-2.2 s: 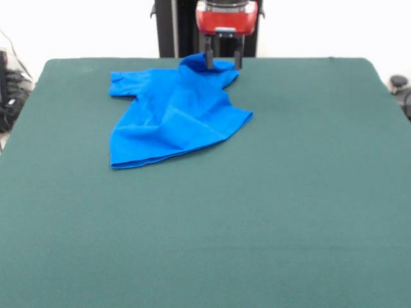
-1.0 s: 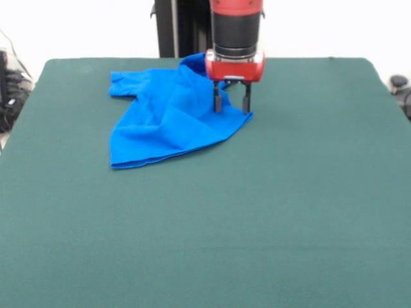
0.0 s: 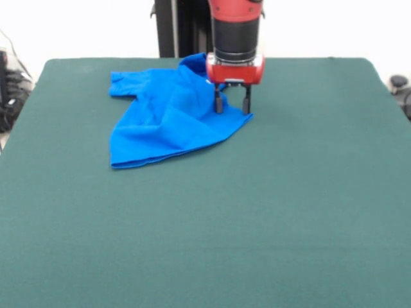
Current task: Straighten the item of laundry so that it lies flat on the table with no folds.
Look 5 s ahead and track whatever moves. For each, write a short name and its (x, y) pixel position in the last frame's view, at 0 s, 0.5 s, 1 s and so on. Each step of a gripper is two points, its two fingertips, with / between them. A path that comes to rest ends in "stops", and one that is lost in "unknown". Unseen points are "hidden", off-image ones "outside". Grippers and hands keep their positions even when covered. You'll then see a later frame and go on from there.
gripper: (248, 116)/(227, 115) (246, 115)/(225, 114) (244, 108)/(222, 107) (247, 107)/(225, 106) (258, 107)/(235, 106) (262, 107)/(240, 106) (261, 110)/(239, 109) (262, 115)/(241, 114) (262, 120)/(242, 119) (262, 120)/(241, 119) (252, 122)/(252, 122)

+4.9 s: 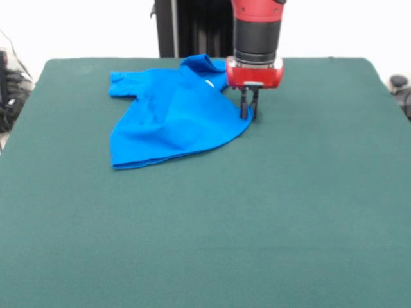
blue T-shirt: (177, 112) (177, 112) (177, 112) (178, 112) (179, 112) (180, 112) (181, 112) (182, 111) (183, 111) (186, 111) (188, 112)
gripper: (253, 121)/(251, 121) (253, 121)/(253, 121) (253, 121)/(253, 121) (254, 121)/(254, 121) (256, 121)/(256, 121) (257, 119)/(257, 119) (259, 116)/(259, 116) (259, 116)/(259, 116) (261, 119)/(261, 119) (265, 123)/(265, 123) (273, 127)/(273, 127)

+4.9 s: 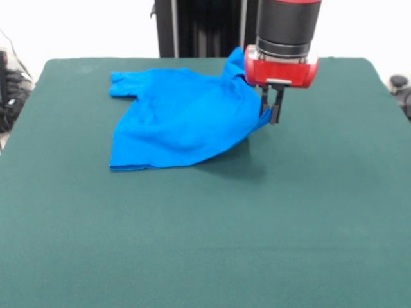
blue T-shirt: (188, 112) (189, 113) (190, 116) (191, 118) (193, 122) (195, 126) (196, 127) (196, 127) (199, 130) (202, 135) (204, 137)
gripper: (273, 126)/(273, 126) (273, 127)/(273, 127) (274, 128)/(274, 128) (275, 131)/(275, 131) (277, 135)/(277, 135) (279, 144)/(279, 144) (278, 146)/(278, 146) (280, 146)/(280, 146) (282, 147)/(282, 147) (296, 149)/(267, 146) (296, 149)/(268, 146)

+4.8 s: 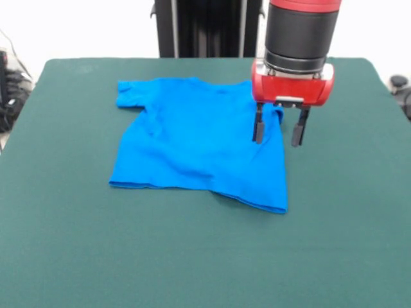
gripper: (296, 149)/(268, 146) (298, 150)/(269, 147) (296, 150)/(267, 147) (274, 148)/(247, 145) (271, 135)/(246, 132) (263, 130)/(239, 127) (255, 131)/(233, 130) (260, 135)/(238, 136) (263, 129)/(241, 130) (278, 103)/(256, 105) (293, 81)/(270, 83)

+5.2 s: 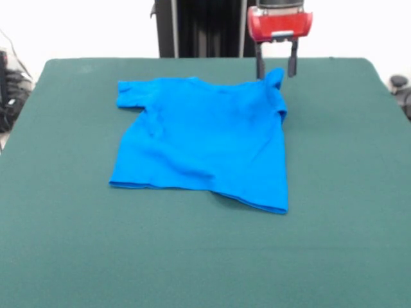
gripper: (293, 78)/(270, 80) (296, 74)/(274, 76) (306, 80)/(285, 82) (304, 85)/(285, 88) (299, 89)/(280, 92) (299, 90)/(280, 92) (289, 91)/(285, 92) (286, 94)/(286, 94) (283, 94)/(283, 94) (269, 91)/(269, 91) (236, 87)/(236, 87)

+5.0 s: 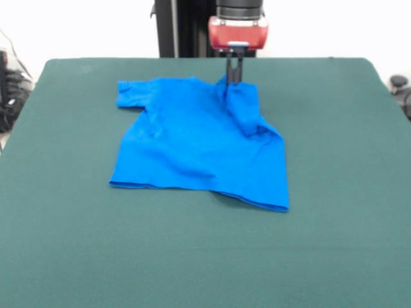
gripper: (236, 87)/(236, 87) (237, 90)/(237, 90) (239, 92)/(239, 92) (224, 92)/(224, 92) (221, 93)/(221, 93) (220, 94)/(219, 94) (222, 94)/(219, 94) (223, 94)/(219, 94) (226, 92)/(220, 92) (229, 84)/(209, 83) (228, 83)/(207, 83)

